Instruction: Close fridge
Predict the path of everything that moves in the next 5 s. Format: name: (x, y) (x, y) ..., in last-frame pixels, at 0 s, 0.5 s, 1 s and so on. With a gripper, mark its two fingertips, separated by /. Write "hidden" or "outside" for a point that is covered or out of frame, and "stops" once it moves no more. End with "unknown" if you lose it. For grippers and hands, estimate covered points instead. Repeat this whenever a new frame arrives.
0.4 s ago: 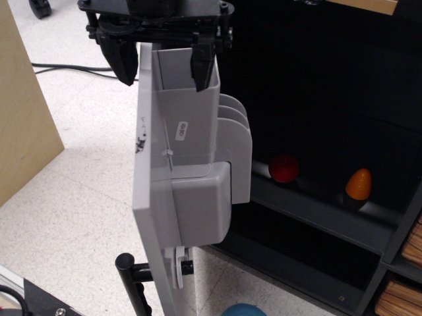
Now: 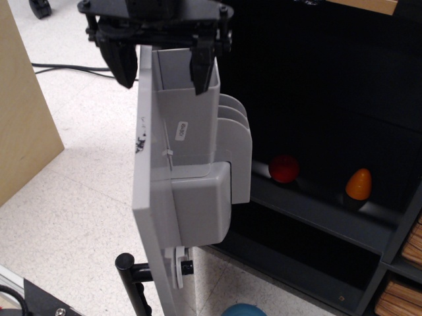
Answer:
gray fridge door: (179, 171) (188, 172) (197, 173) (206, 174) (260, 161) (270, 159) (272, 158) (274, 151) (277, 145) (280, 138) (282, 134)
black robot gripper: (129, 88)/(199, 94) (145, 114)/(221, 123) (162, 139)/(243, 151) (179, 164)/(265, 179) (283, 114)/(374, 118) (233, 126)/(318, 135) (189, 166)/(260, 184) (235, 162)/(302, 179) (280, 158)/(345, 174) (325, 154)/(388, 169) (344, 147)/(405, 162)

